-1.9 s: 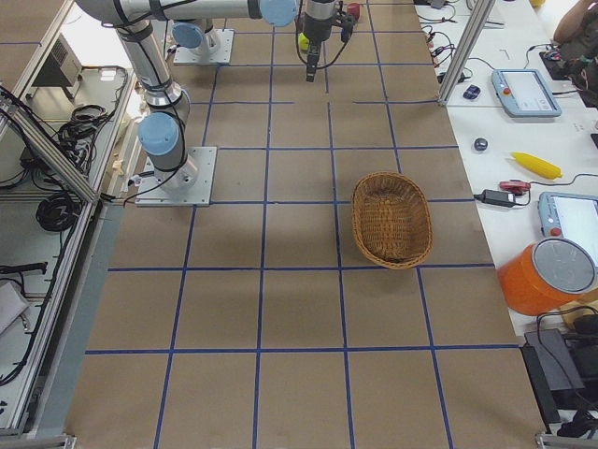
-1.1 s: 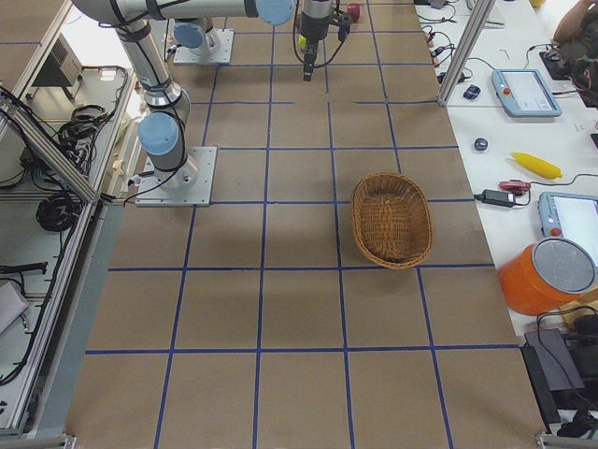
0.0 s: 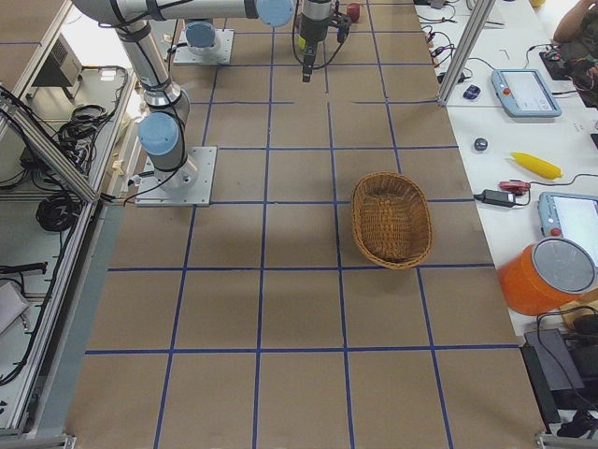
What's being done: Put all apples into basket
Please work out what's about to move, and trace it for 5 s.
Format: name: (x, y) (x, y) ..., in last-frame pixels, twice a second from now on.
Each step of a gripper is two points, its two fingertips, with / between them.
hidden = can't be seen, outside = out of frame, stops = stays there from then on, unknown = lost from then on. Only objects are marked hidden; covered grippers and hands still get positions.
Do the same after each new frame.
green apple: (306, 41) (306, 41) (310, 47) (320, 61) (324, 77) (326, 94) stops
robot's left gripper: (308, 25)/(305, 36) (308, 32)/(306, 43) (313, 33)/(313, 42) (320, 50)/(324, 57) (322, 83)/(330, 90) (322, 85)/(330, 94) (323, 42)/(330, 54) (314, 8)/(315, 21) (307, 0)/(306, 12) (306, 12)/(305, 22) (304, 19)/(303, 28)
robot's right gripper: (309, 64)/(306, 82) (309, 64)/(306, 82) (309, 64)/(306, 82) (309, 64)/(305, 81) (308, 65)/(304, 82) (308, 66)/(305, 84) (320, 77)/(318, 95) (333, 75)/(337, 91) (330, 77)/(335, 92) (328, 83)/(333, 98) (326, 86)/(331, 101)

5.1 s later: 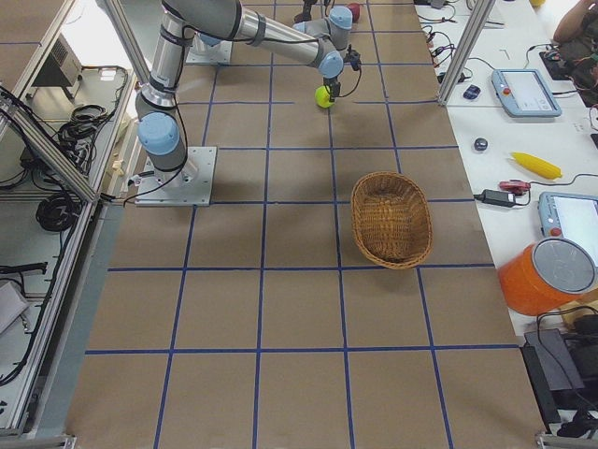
green apple: (326, 97) (326, 97) (326, 97) (328, 97) (333, 96) (337, 96) (356, 134) (379, 183) (393, 217) (392, 227) (391, 236)
robot's left gripper: (304, 19)/(303, 28) (313, 13)/(312, 22) (320, 23)/(322, 33) (319, 39)/(324, 50) (319, 42)/(324, 52) (319, 47)/(324, 57) (320, 76)/(327, 84) (320, 95)/(327, 102) (328, 77)/(336, 85) (336, 31)/(341, 39) outside/(343, 8)
robot's right gripper: (326, 86)/(331, 101) (325, 86)/(330, 101) (326, 84)/(331, 99) (325, 84)/(329, 100) (322, 90)/(326, 104) (330, 87)/(333, 100) (362, 118)/(363, 133) (383, 172)/(388, 189) (389, 215)/(395, 234) (387, 228)/(394, 247) (383, 211)/(393, 235)

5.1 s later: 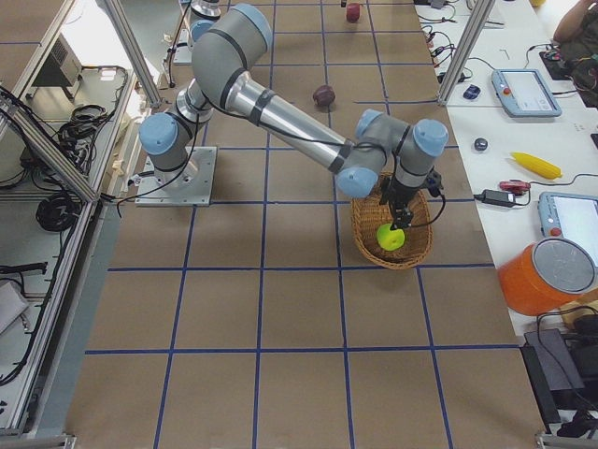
dark purple apple: (324, 95) (324, 95) (324, 95) (324, 95) (324, 96) (325, 96) (331, 102) (353, 124) (374, 146) (375, 178) (376, 205)
red apple: (353, 12) hidden hidden hidden hidden hidden (334, 25) (330, 44) (326, 63) (323, 80) (322, 94)
robot's left gripper: outside/(344, 6) outside/(349, 4) outside/(350, 11) (353, 5)/(350, 16) (355, 8)/(352, 16) (344, 10)/(343, 15) (331, 23)/(332, 29) (328, 41)/(331, 49) (323, 69)/(330, 77) (315, 86)/(322, 94) (319, 83)/(327, 92)
robot's right gripper: (383, 204)/(393, 228) (369, 114)/(380, 135) (345, 80)/(354, 97) (330, 79)/(339, 95) (321, 79)/(330, 94) (321, 85)/(330, 101) (327, 92)/(334, 104) (355, 98)/(360, 113) (378, 140)/(381, 157) (376, 180)/(379, 197) (378, 203)/(384, 220)

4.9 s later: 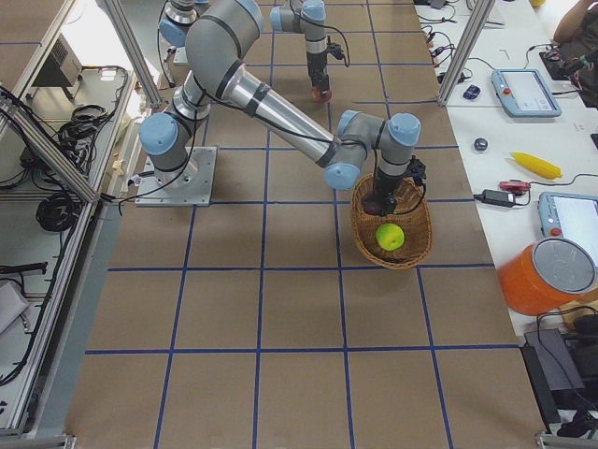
dark purple apple: (376, 204) (377, 211) (381, 215) (391, 214) (400, 215) (408, 218) stops
red apple: (321, 94) (322, 95) (322, 96) (322, 96) (322, 96) (322, 96) (322, 96) (332, 101) (352, 111) (373, 121) (384, 139)
robot's left gripper: (318, 85)/(326, 94) (322, 66)/(330, 75) (313, 25)/(317, 35) outside outside stops
robot's right gripper: (378, 201)/(383, 219) (381, 205)/(386, 223) (380, 198)/(386, 220) (370, 144)/(379, 164) (345, 94)/(357, 110) (326, 81)/(340, 95) (316, 87)/(329, 100) (318, 94)/(330, 106) (333, 94)/(343, 105) (373, 106)/(380, 121) (386, 158)/(391, 176)

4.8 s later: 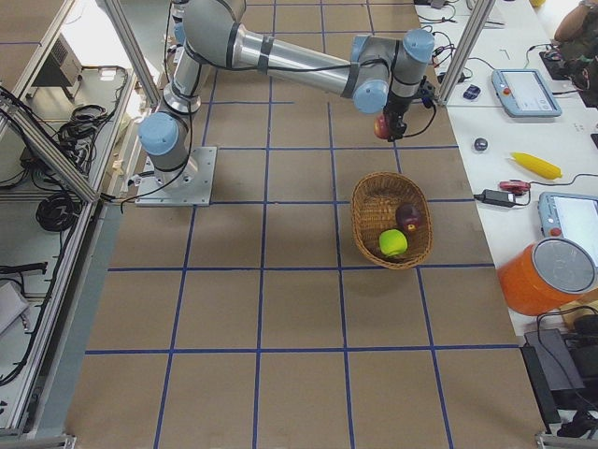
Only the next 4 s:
red apple: (385, 127) (384, 154) (382, 181) (381, 200) stops
robot's right gripper: (386, 132)/(391, 149) (384, 180)/(388, 198) (381, 188)/(384, 210) (376, 157)/(380, 181) (359, 101)/(363, 124) (330, 57)/(332, 77) (316, 48)/(317, 67) (310, 48)/(310, 67) (307, 50)/(307, 69)

